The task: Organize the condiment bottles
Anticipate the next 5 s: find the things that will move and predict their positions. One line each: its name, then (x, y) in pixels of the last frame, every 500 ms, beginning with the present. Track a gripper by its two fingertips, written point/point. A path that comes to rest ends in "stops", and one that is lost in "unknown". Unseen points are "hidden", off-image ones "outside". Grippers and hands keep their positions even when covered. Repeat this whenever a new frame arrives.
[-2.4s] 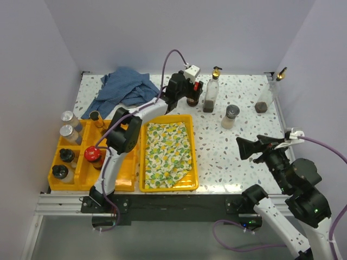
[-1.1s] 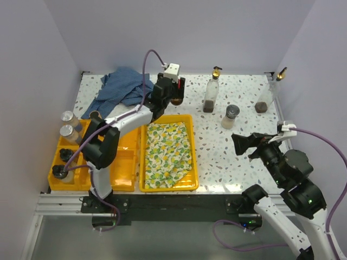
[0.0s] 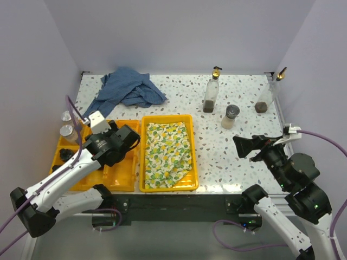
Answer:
robot's left gripper: (101, 143)/(114, 134) (93, 142)/(107, 133) (84, 139)/(100, 131) (69, 147)/(86, 139) (62, 150)/(79, 141) (68, 144)/(85, 135) (56, 148)/(68, 133) (57, 158)/(67, 142) (56, 164)/(66, 148) (64, 166)/(73, 151) (68, 170)/(75, 155)
robot's right gripper: (234, 135)/(251, 134) (235, 134)/(253, 133) (225, 133)/(242, 131) (213, 131)/(228, 129) (208, 131)/(222, 128) (158, 135)/(171, 129) (148, 132)/(162, 125) (152, 132)/(167, 125) (153, 132)/(168, 125) (156, 132)/(172, 124) (161, 130)/(178, 122)

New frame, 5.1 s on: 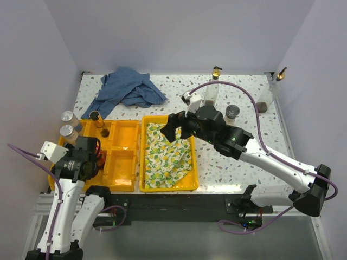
red-lidded sauce jar: (88, 168) (91, 170) (92, 172) stops
grey-lidded shaker with white powder: (230, 116) (230, 116) (230, 116) (230, 116) (230, 116) (230, 116) (230, 116) (230, 116) (229, 116) (224, 121) (213, 137)
robot's left gripper: (69, 170)/(76, 155) (73, 170)/(80, 156) (75, 168)/(83, 152) (72, 161)/(79, 144) (74, 158)/(80, 142) (98, 110)/(117, 105) (146, 105)/(161, 114) (134, 106)/(152, 113) (129, 102)/(148, 107) (126, 103)/(145, 108) (125, 103)/(145, 108)
robot's right gripper: (161, 130)/(178, 122) (163, 129)/(180, 121) (165, 128)/(182, 120) (169, 129)/(186, 121) (171, 134)/(189, 126) (182, 137)/(202, 133) (213, 116)/(233, 120) (223, 112)/(241, 117) (223, 107)/(239, 109) (224, 110)/(236, 111) (207, 133)/(220, 132)

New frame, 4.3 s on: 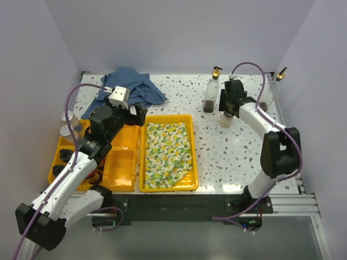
grey-lidded shaker with white powder: (228, 116) (217, 132) (208, 145) (210, 146) (210, 146) (210, 146) (210, 146) (210, 146) hidden hidden (171, 108)
robot's left gripper: (127, 103)/(146, 108) (125, 103)/(145, 108) (126, 103)/(145, 108) (146, 105)/(163, 112) (195, 118)/(208, 132) (211, 127)/(222, 142) (212, 131)/(223, 146) (212, 133)/(220, 145) (211, 135)/(219, 145) (206, 133)/(215, 143) (179, 102)/(192, 109)
robot's right gripper: (224, 108)/(236, 109) (213, 127)/(225, 126) (203, 140)/(219, 138) (206, 132)/(226, 129) (227, 133)/(245, 129) (256, 138)/(274, 134) (259, 138)/(278, 134) (259, 139)/(278, 135) (258, 138)/(277, 135) (255, 139)/(274, 135) (245, 137)/(264, 134)

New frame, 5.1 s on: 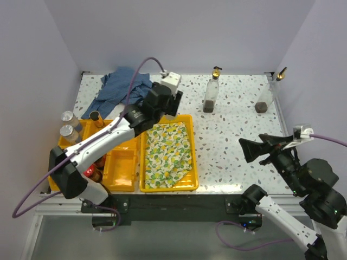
grey-lidded shaker with white powder: (171, 108) (142, 118) (126, 127) (126, 131) stops
glass bottle with gold spout: (211, 93) (211, 93) (211, 93) (211, 93) (211, 93) (211, 93) (213, 96) (217, 110) (221, 123) (218, 129) (215, 134)
robot's left gripper: (163, 97)/(176, 102) (117, 110)/(131, 110) (116, 123)/(130, 123) (114, 119)/(133, 118) (130, 98)/(149, 101) (142, 112)/(158, 119) (139, 107)/(156, 115) stops
robot's right gripper: (239, 136)/(258, 133) (230, 139)/(248, 134) (228, 141)/(244, 136) (227, 142)/(244, 137) (214, 123)/(235, 123) (207, 100)/(226, 100) (206, 86)/(223, 86) (206, 87)/(217, 86) (216, 115)/(227, 114) (209, 132)/(220, 129) (205, 136)/(219, 132)

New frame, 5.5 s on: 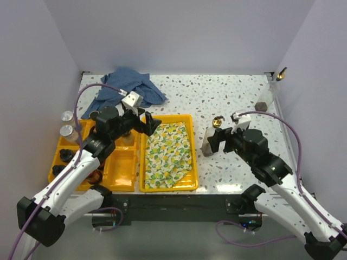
glass bottle with gold spout: (211, 139) (211, 139) (211, 139) (211, 139) (204, 131) (181, 124) (140, 129) (122, 141) (119, 150) (119, 155) (119, 155)
robot's left gripper: (145, 110)/(161, 120) (183, 123)/(194, 138) (205, 123)/(215, 139) (215, 127)/(220, 137) (209, 124)/(216, 133) (183, 106)/(194, 114) (132, 114)/(146, 117) (118, 127)/(133, 129) (109, 137)/(123, 136) (113, 139)/(126, 138) (105, 134)/(127, 130)
robot's right gripper: (208, 137)/(226, 132) (231, 138)/(248, 128) (250, 145)/(267, 133) (251, 145)/(269, 133) (247, 144)/(266, 133) (245, 141)/(264, 132) (240, 140)/(258, 133) (237, 141)/(256, 134) (235, 142)/(253, 135) (232, 142)/(250, 135) (227, 141)/(245, 134)

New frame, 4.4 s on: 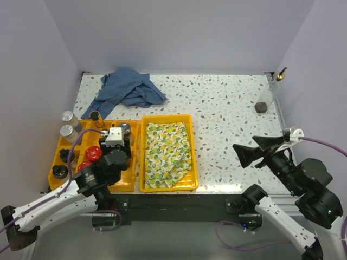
glass bottle with gold spout: (268, 94) (268, 94) (268, 94) (268, 94) (268, 94) (268, 94) (268, 94) (266, 92) (253, 99) (227, 118) (214, 139)
robot's left gripper: (113, 139)/(126, 139) (106, 138)/(128, 134) (105, 124)/(128, 120) (155, 103)/(175, 115) (169, 120)/(184, 136) (168, 118)/(183, 134) (168, 118)/(183, 134) (168, 118)/(183, 134) (167, 117)/(182, 133) (165, 115)/(181, 131) (163, 114)/(179, 130)
robot's right gripper: (233, 142)/(251, 135) (229, 142)/(247, 134) (217, 135)/(235, 131) (218, 116)/(239, 116) (252, 93)/(271, 100) (263, 83)/(280, 92) (264, 81)/(280, 89) (265, 81)/(277, 85) (256, 90)/(268, 94) (225, 113)/(237, 113) (211, 133)/(223, 129)

